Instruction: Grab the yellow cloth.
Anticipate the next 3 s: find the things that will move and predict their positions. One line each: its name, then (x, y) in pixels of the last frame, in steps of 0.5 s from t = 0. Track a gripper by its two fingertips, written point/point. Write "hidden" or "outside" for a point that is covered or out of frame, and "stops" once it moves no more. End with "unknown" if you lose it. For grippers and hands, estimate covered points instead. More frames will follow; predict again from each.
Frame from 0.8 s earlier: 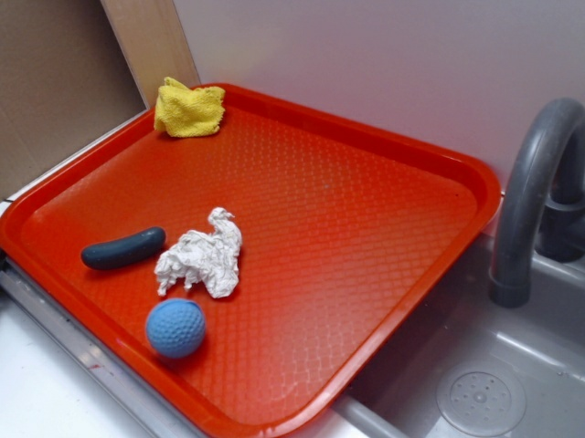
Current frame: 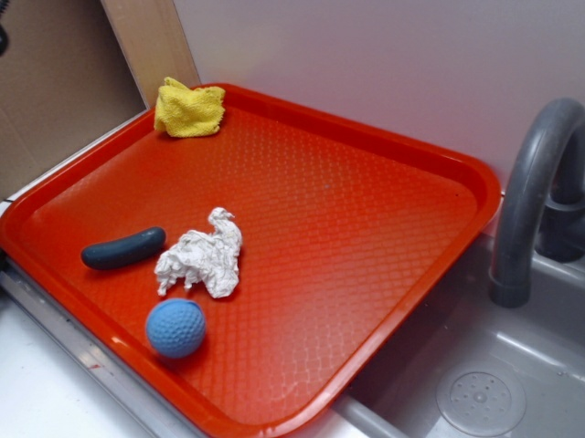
yellow cloth: (188, 109) (188, 109) (189, 109) (189, 109) (189, 109) (169, 88) (128, 53)
robot's right gripper: outside (94, 51)/(112, 87) (154, 74)/(170, 106) (169, 84)/(185, 118) (177, 106)/(186, 129) (165, 103)/(173, 114) (120, 63)/(130, 73)

